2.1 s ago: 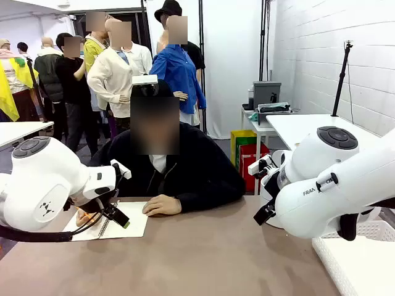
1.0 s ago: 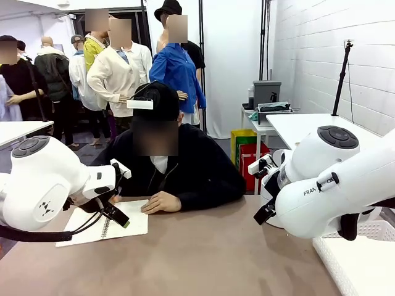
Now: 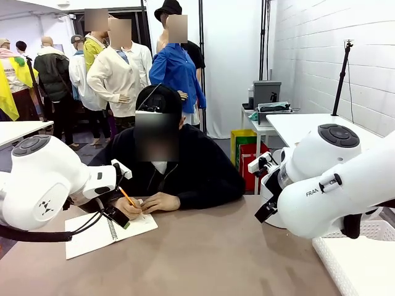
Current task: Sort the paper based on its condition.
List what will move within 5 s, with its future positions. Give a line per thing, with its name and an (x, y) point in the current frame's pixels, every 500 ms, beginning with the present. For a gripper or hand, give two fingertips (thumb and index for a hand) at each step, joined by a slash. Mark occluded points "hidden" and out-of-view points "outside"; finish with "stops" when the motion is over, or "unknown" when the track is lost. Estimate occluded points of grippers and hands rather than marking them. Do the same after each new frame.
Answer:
orange pencil: (130, 200) (131, 202) (131, 202) (131, 202) (131, 201) (129, 202) (127, 202) (125, 202) (124, 203) (116, 204) (110, 211)
hand on the left: (138, 207)/(139, 212) (139, 207)/(141, 212) (139, 207)/(141, 212) (139, 207)/(141, 212) (138, 207)/(140, 212) (136, 207)/(137, 213) (134, 208)/(134, 214) (132, 208)/(131, 214) (130, 209)/(129, 215) (122, 212)/(119, 218) (116, 215)/(113, 226)
robot's left gripper: (129, 228)/(111, 215) (128, 217)/(113, 204) (125, 205)/(110, 192) (125, 207)/(111, 194) (125, 197)/(114, 185) (112, 182)/(108, 170) (88, 164)/(86, 151) (66, 143)/(59, 127) (64, 133)/(55, 118) stops
robot's right gripper: (280, 204)/(260, 219) (285, 183)/(267, 203) (287, 182)/(268, 202) (286, 182)/(267, 202) (253, 177)/(234, 195) (244, 161)/(225, 176) (256, 131)/(237, 146) (262, 115)/(242, 130) (266, 111)/(246, 125) stops

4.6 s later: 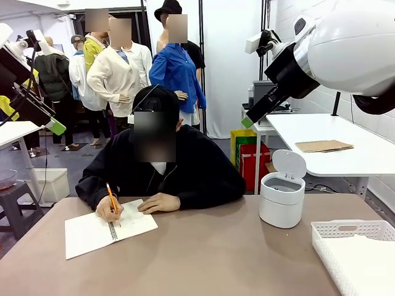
spiral notebook: (110, 227) (113, 226) (115, 225) (126, 223) stops
orange pencil: (114, 204) (110, 212) (106, 221) (111, 221) stops
white sheet of paper: (131, 221) (134, 220) (137, 220) (148, 222) (149, 223) (149, 223) (150, 221) (150, 217) (151, 215) (151, 213) (156, 209)
hand on the left: (120, 212)/(117, 219) (114, 216)/(112, 227) (109, 219)/(107, 236) (117, 228)/(96, 240) (113, 231)/(96, 236) (117, 233)/(105, 238) (121, 234)/(111, 240) stops
hand on the right: (144, 203)/(138, 210) (146, 204)/(139, 212) (147, 205)/(140, 215) (134, 221)/(134, 238) (134, 226)/(132, 238) (133, 231)/(134, 239) (135, 231)/(136, 238) (144, 223)/(140, 231) (157, 218)/(157, 227) (159, 211)/(164, 216) (165, 206)/(171, 210)
robot's left gripper: (64, 133)/(55, 118) (64, 133)/(55, 118) (65, 133)/(55, 118) (68, 126)/(58, 112) (78, 123)/(68, 111) stops

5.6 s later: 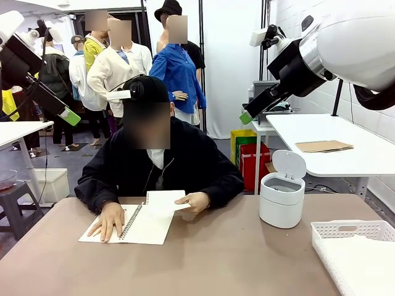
white sheet of paper: (166, 200) (162, 207) (161, 208) (159, 208) (145, 197) (161, 208) (193, 229) (204, 176) (206, 165) (208, 173) (210, 176)
hand on the left: (120, 236)/(107, 242) (120, 236)/(107, 242) (120, 236)/(107, 241) (118, 235)/(107, 240) (123, 199)/(125, 205) (121, 199)/(133, 202) (121, 195)/(133, 200) (124, 197)/(134, 201) (125, 197)/(135, 201) (125, 197)/(135, 201) (131, 204)/(131, 211)
hand on the right: (175, 202)/(180, 208) (172, 205)/(176, 212) (172, 206)/(175, 213) (171, 206)/(175, 213) (168, 179)/(150, 203) (179, 191)/(168, 203) (201, 215)/(204, 214) (201, 178)/(199, 183) (201, 172)/(197, 177) (202, 175)/(198, 181) (203, 177)/(198, 183)
robot's right gripper: (264, 110)/(243, 120) (264, 110)/(243, 120) (264, 110)/(243, 120) (264, 110)/(243, 120) (264, 110)/(243, 120) (264, 110)/(243, 120) (264, 110)/(243, 120) (264, 110)/(243, 120) (264, 110)/(243, 120) (264, 110)/(243, 120) (274, 141)/(249, 141)

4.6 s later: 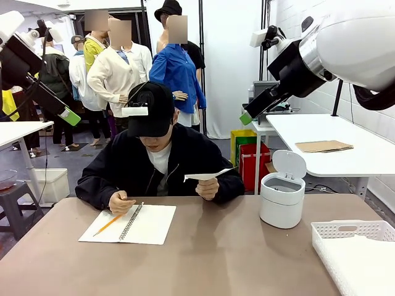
white sheet of paper: (209, 175) (211, 176) (213, 177) (214, 178) (215, 179) (216, 179) (217, 179) (217, 179) (217, 179) (216, 179) (220, 177)
hand on the left: (125, 197)/(135, 201) (133, 206)/(130, 214) (135, 207)/(127, 218) (133, 205)/(126, 218) (131, 202)/(125, 217) (130, 201)/(124, 216) (130, 201)/(124, 216) (130, 201)/(124, 216) (130, 201)/(124, 216) (130, 201)/(124, 216) (127, 204)/(120, 216)
hand on the right: (202, 176)/(198, 182) (203, 178)/(199, 183) (203, 178)/(199, 184) (204, 179)/(199, 184) (204, 179)/(200, 185) (204, 179)/(200, 186) (204, 179)/(200, 186) (204, 179)/(200, 186) (204, 179)/(200, 186) (205, 179)/(200, 186) (196, 169)/(193, 172)
robot's right gripper: (265, 111)/(243, 121) (274, 147)/(248, 145) (264, 173)/(237, 158) (261, 175)/(234, 159) (241, 182)/(221, 159) (234, 186)/(217, 161) (233, 188)/(216, 162) (232, 191)/(215, 164) (225, 187)/(215, 172) (220, 181)/(219, 179) (219, 178)/(219, 178)

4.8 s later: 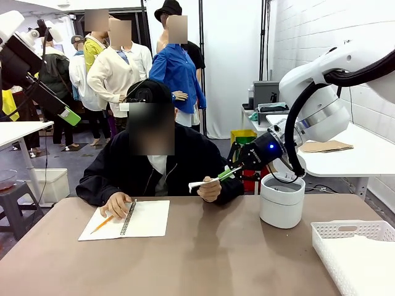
white sheet of paper: (215, 179) (227, 175) (250, 173) (290, 172) (333, 178) (369, 202) (374, 217) (371, 228) (366, 235) (353, 240) (358, 244)
hand on the left: (130, 201)/(124, 216) (121, 209)/(114, 216) (114, 215)/(107, 218) (111, 219)/(102, 220) (107, 222)/(99, 224) (107, 222)/(99, 227) (108, 221)/(100, 226) (109, 219)/(103, 225) stops
hand on the right: (205, 178)/(201, 186) (182, 155)/(181, 151) (176, 146)/(176, 139) (195, 158)/(195, 162) (212, 173)/(211, 184) (215, 186)/(214, 194) stops
robot's right gripper: (219, 180)/(219, 180) (222, 173)/(221, 172) (241, 152)/(241, 152) (285, 145)/(285, 145) (339, 174)/(338, 174) (386, 206)/(386, 206) (383, 204)/(382, 204) (381, 228)/(380, 228) (374, 233)/(374, 233) (361, 238)/(360, 238) (353, 242)/(353, 242)

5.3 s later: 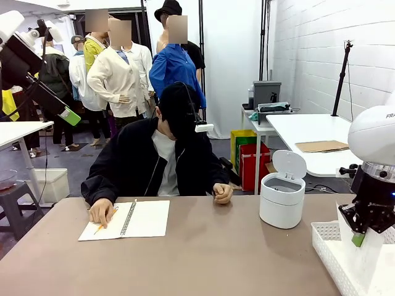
spiral notebook: (127, 220) (127, 220) (122, 221) (113, 222) (109, 223) stops
orange pencil: (106, 220) (106, 207) (105, 185) (123, 200) (129, 207) (129, 207) (127, 207) (125, 207) (120, 207) (127, 204) (113, 207)
white sheet of paper: (360, 247) (360, 249) (372, 262) (369, 267) stops
hand on the left: (109, 220)/(105, 227) (112, 202)/(107, 210) (112, 184)/(110, 192) (129, 203)/(130, 209) (136, 211)/(137, 216) (135, 211)/(136, 217) (132, 211)/(134, 217) (129, 211)/(130, 218) (124, 213)/(124, 220) (131, 210)/(131, 216) (117, 213)/(115, 220)
hand on the right: (217, 189)/(215, 197) (217, 189)/(215, 197) (160, 202)/(151, 213) (149, 204)/(143, 213) (144, 205)/(139, 213) stops
robot's right gripper: (359, 245)/(358, 245) (359, 246)/(356, 245) (386, 249)/(362, 250) outside/(388, 244) outside/(372, 208) outside/(375, 215) outside/(364, 210) (315, 176)/(293, 182) (259, 127)/(241, 133) (236, 106)/(219, 107) (241, 100)/(225, 102)

